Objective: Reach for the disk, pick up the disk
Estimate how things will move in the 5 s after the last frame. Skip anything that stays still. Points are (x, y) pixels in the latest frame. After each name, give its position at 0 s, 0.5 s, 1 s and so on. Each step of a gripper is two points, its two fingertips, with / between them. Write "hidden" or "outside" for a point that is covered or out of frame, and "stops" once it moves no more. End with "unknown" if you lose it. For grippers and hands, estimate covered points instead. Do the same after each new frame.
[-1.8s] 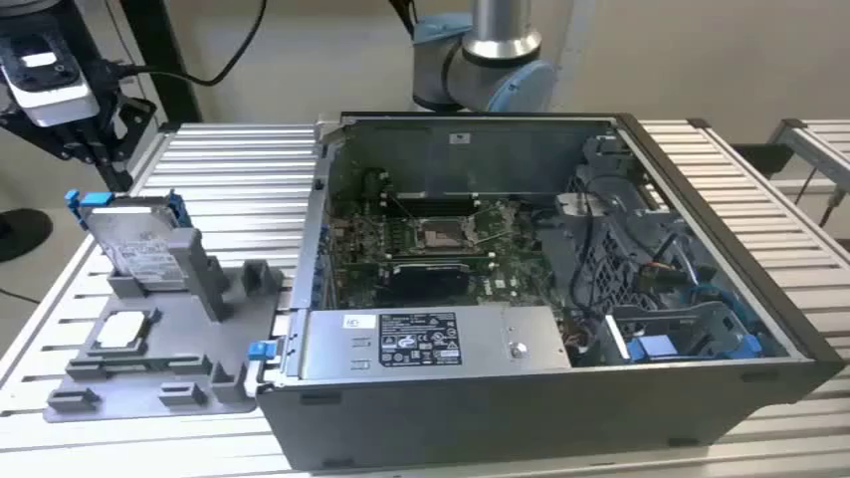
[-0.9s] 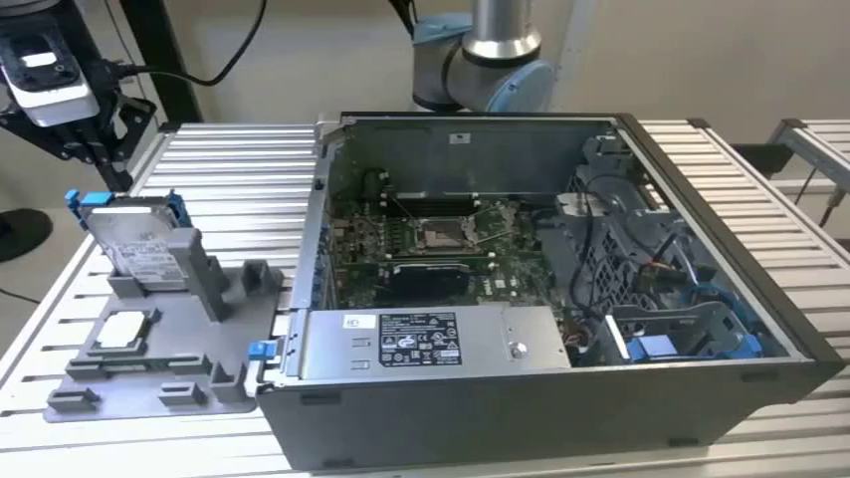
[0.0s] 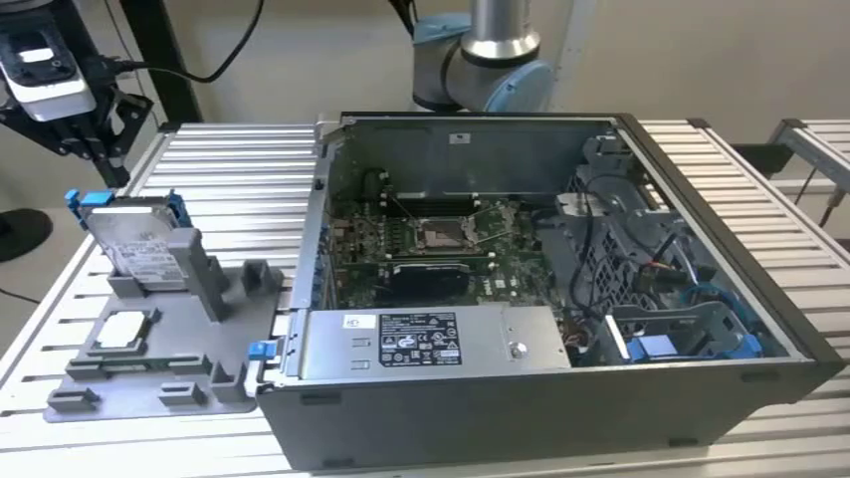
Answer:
black two-finger gripper: (114, 187)/(125, 185) (98, 187)/(109, 185) (84, 187)/(96, 185) (78, 187)/(90, 185) stops

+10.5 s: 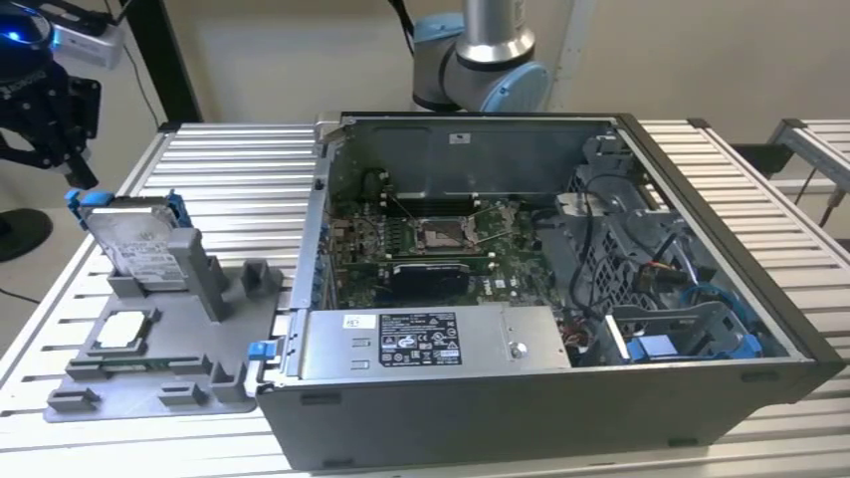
black two-finger gripper: (85, 189)/(90, 183) (84, 189)/(89, 182) (84, 189)/(89, 182) (84, 189)/(89, 182) (84, 189)/(89, 182) (80, 191)/(92, 180) (74, 195)/(96, 175) (68, 199)/(99, 169) (66, 200)/(100, 167) (69, 206)/(102, 174) (73, 211)/(105, 180)

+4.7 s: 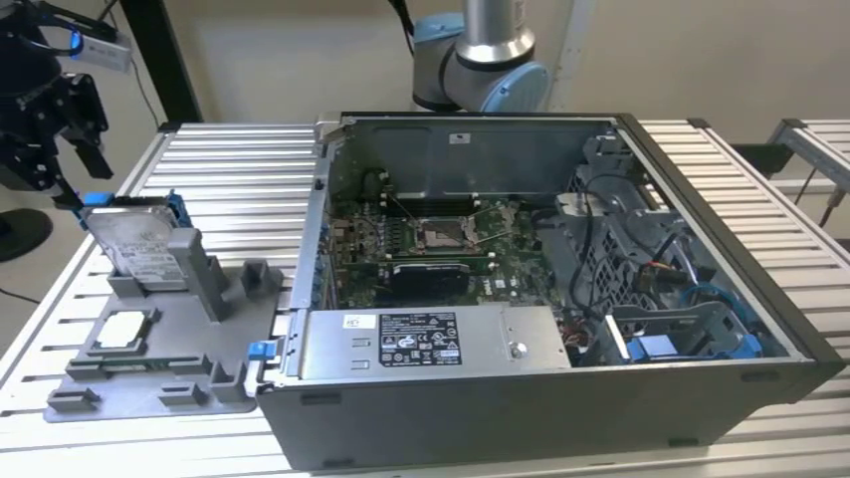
black two-finger gripper: (70, 208)/(104, 177) (75, 213)/(106, 182) (79, 216)/(109, 186) (83, 220)/(113, 190) (89, 226)/(118, 197) (94, 231)/(122, 202) (98, 236)/(124, 207) (102, 243)/(127, 214) (106, 249)/(131, 219) (110, 254)/(135, 225) (114, 259)/(138, 230)

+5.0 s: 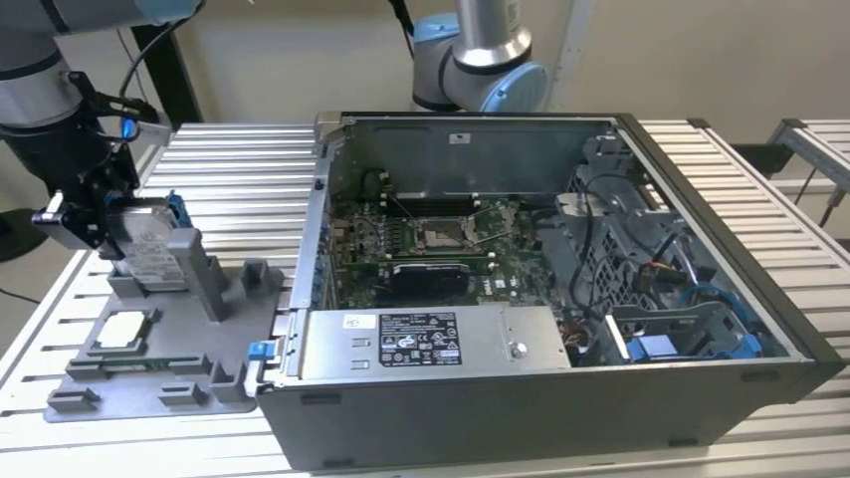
hard disk in blue caddy: (143, 243) (143, 243) (143, 243) (143, 243) (143, 243) (143, 243) (143, 243) (143, 243) (143, 242) (140, 233) (136, 225)
black two-finger gripper: (114, 259)/(138, 230) (115, 258)/(137, 231) (117, 256)/(134, 235) (119, 255)/(132, 237) (120, 254)/(131, 238) (120, 254)/(131, 238) (120, 254)/(131, 238) (119, 253)/(131, 237) (118, 252)/(130, 236) (113, 244)/(125, 228) (106, 236)/(120, 220)

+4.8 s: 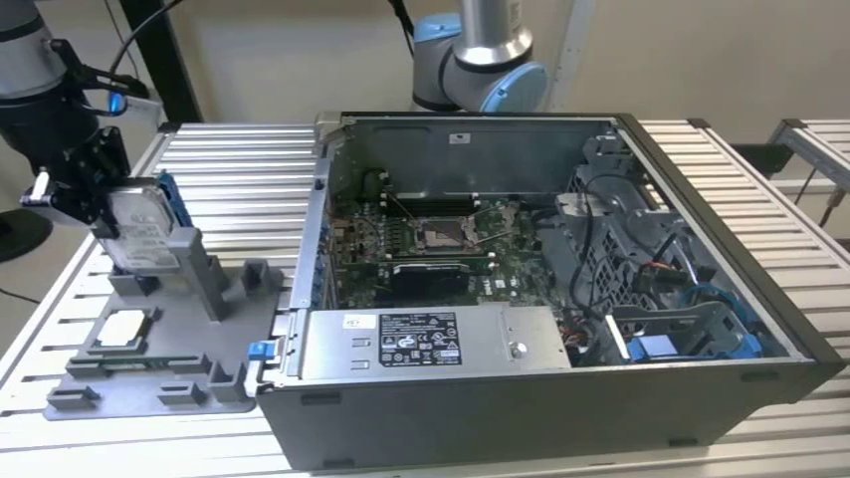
hard disk in blue caddy: (137, 227) (135, 223) (132, 216) (129, 210) (125, 201) (120, 193) (116, 183) (111, 173) (105, 163) (100, 153) (95, 142)
black two-finger gripper: (108, 238)/(121, 222) (104, 233)/(118, 217) (100, 227)/(114, 211) (96, 220)/(109, 204) (90, 212)/(104, 196) (85, 204)/(98, 188) (78, 193)/(92, 177) (72, 182)/(85, 167) (65, 172)/(78, 156) (58, 162)/(72, 146) (51, 152)/(65, 136)

